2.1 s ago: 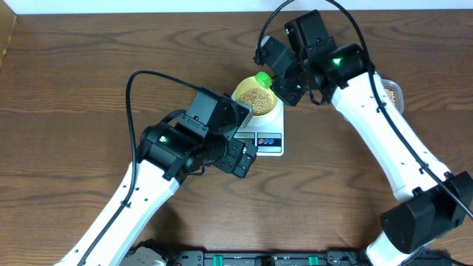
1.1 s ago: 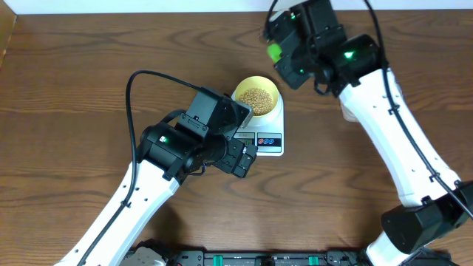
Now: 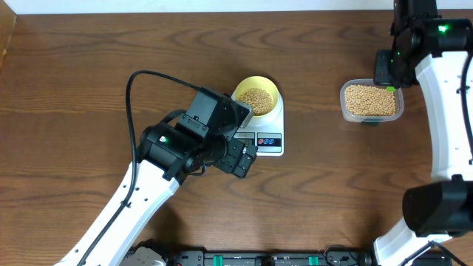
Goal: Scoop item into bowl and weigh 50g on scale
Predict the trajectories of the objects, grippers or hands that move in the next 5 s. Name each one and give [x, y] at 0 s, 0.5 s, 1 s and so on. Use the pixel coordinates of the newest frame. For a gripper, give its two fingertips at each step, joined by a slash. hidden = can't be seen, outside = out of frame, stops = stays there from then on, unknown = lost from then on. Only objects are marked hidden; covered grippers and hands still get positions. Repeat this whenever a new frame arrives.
green plastic scoop: [391, 84] [384, 89] [376, 102] [372, 104] [375, 104] [380, 105] [383, 101] [382, 95] [382, 85] [358, 72] [319, 71]
robot's right gripper: [393, 79]/[393, 79] [385, 85]/[385, 85] [376, 96]/[376, 96] [372, 97]/[372, 97] [378, 95]/[378, 95] [388, 100]/[388, 100] [396, 99]/[396, 99] [393, 93]/[393, 93] [402, 83]/[402, 83] [388, 72]/[388, 72] [329, 73]/[329, 73]

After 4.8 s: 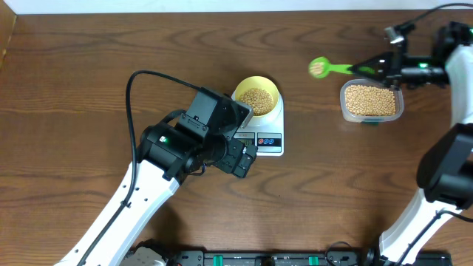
green plastic scoop: [332, 68] [299, 76] [267, 83] [263, 86] [263, 82] [263, 82] [264, 87] stops
robot's right gripper: [352, 70]/[352, 70] [307, 74]/[307, 74] [286, 80]/[286, 80] [280, 82]/[280, 82] [276, 75]/[276, 75] [279, 78]/[279, 78] [272, 84]/[272, 84] [273, 84]/[273, 84] [276, 83]/[276, 83] stops

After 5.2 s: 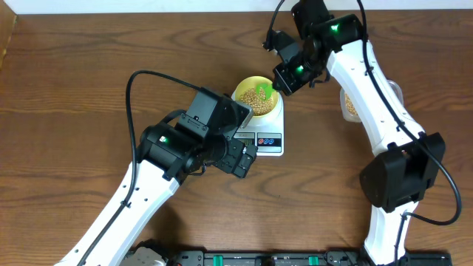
green plastic scoop: [267, 89] [263, 92] [262, 93] [265, 91] [265, 91] [265, 91] [264, 91] [274, 85] [306, 77] [336, 78] [354, 85]
robot's right gripper: [276, 86]/[276, 86] [273, 89]/[273, 89] [272, 90]/[272, 90] [274, 88]/[274, 88] [274, 88]/[274, 88] [274, 88]/[274, 88] [272, 88]/[272, 88] [283, 81]/[283, 81] [316, 70]/[316, 70] [370, 80]/[370, 80] [385, 86]/[385, 86]

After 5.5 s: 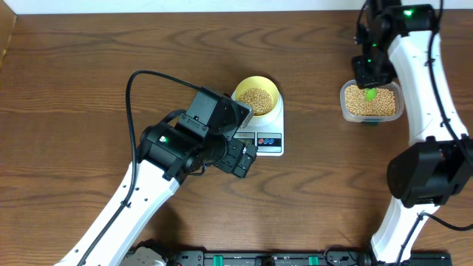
green plastic scoop: [371, 91] [373, 87] [316, 85] [298, 87] [280, 89] [262, 91] [263, 94] [262, 95] [261, 96] stops
robot's right gripper: [373, 84]/[373, 84] [380, 79]/[380, 79] [324, 81]/[324, 81] [290, 82]/[290, 82] [280, 80]/[280, 80] [273, 87]/[273, 87] [273, 90]/[273, 90] [271, 94]/[271, 94] [271, 94]/[271, 94] [268, 96]/[268, 96] [267, 97]/[267, 97]

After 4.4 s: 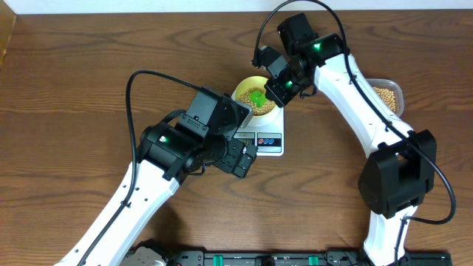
robot's right gripper: [269, 96]/[269, 96] [267, 97]/[267, 97] [271, 92]/[271, 92] [271, 93]/[271, 93] [265, 97]/[265, 97] [268, 94]/[268, 94] [267, 94]/[267, 94] [263, 97]/[263, 97] [260, 98]/[260, 98] [258, 97]/[258, 97] [274, 85]/[274, 85]

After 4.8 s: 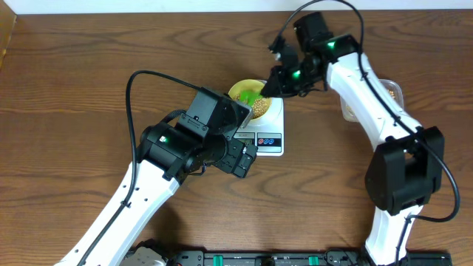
green plastic scoop: [254, 96] [276, 79] [304, 69] [352, 86] [384, 93] [385, 88] hidden [310, 81] [269, 90] [259, 96] [263, 95]
robot's right gripper: [266, 92]/[266, 92] [280, 78]/[280, 78] [332, 68]/[332, 68] [375, 86]/[375, 86] [398, 94]/[398, 94] [387, 84]/[387, 84] [389, 79]/[389, 79] [316, 81]/[316, 81] [283, 88]/[283, 88] [271, 95]/[271, 95] [272, 87]/[272, 87]

